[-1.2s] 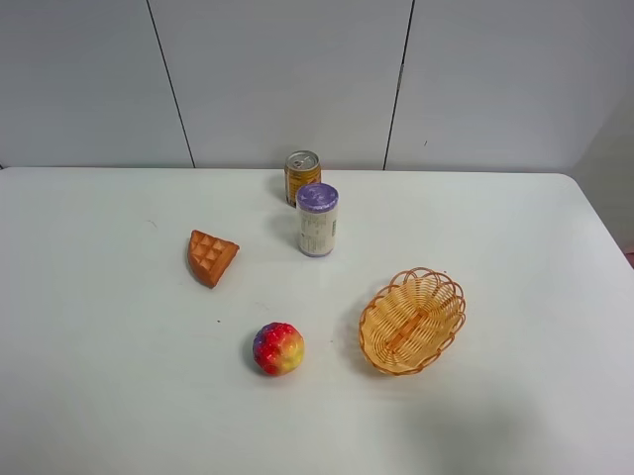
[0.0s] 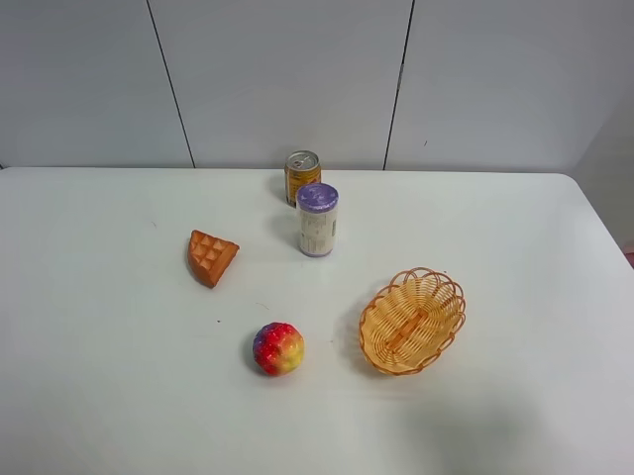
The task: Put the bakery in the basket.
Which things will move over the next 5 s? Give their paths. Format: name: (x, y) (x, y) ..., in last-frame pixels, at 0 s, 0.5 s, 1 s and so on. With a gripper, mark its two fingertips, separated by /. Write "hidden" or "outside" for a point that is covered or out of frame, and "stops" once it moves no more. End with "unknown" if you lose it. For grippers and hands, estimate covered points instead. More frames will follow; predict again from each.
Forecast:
brown waffle wedge: (211, 257) (211, 257) (211, 257) (211, 257) (211, 257) (211, 257) (211, 260) (217, 223) (290, 201) (371, 259) (398, 317)
black robot gripper: outside outside (194, 235)/(191, 206) (216, 250)/(224, 226) (228, 263)/(242, 240) (229, 271)/(244, 249) (228, 275)/(244, 255) (231, 236)/(245, 218) (307, 231)/(315, 202) (391, 299)/(397, 266) (417, 354)/(424, 326)

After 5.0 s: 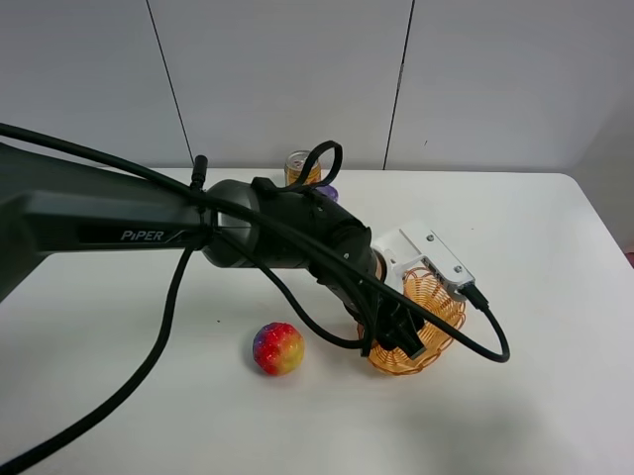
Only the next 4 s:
brown waffle wedge: (397, 317) (403, 320) (411, 324) (414, 325) (415, 323) stops
black robot gripper: (416, 354)/(424, 326) (425, 356)/(432, 326) (438, 357)/(442, 325) (443, 358)/(450, 323) outside outside outside outside outside

